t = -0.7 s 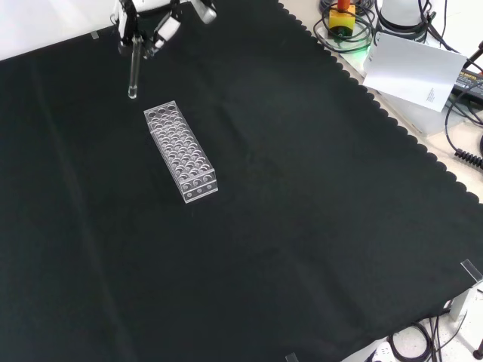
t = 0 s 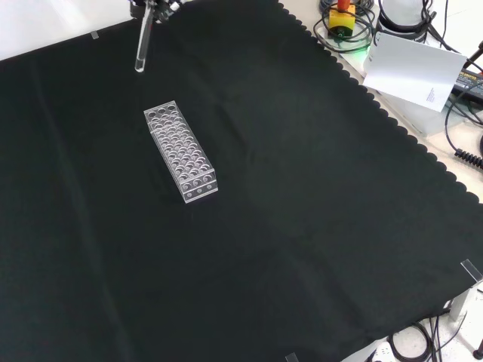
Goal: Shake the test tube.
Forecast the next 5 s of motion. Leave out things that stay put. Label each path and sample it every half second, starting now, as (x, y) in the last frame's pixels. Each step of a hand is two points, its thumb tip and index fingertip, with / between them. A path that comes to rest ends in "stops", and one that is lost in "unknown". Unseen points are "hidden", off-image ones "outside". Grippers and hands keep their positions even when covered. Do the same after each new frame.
clear glass test tube: (145, 35) (168, 58) (173, 59) (151, 30) (130, 0) (131, 1) (143, 39) (158, 65) (164, 69) (142, 40) (129, 12)
white and black robot hand: (137, 11)/(161, 16) (159, 32)/(183, 36) (172, 44)/(197, 48) outside outside outside (138, 33)/(163, 37) (147, 39)/(173, 42) (154, 44)/(179, 47) outside outside

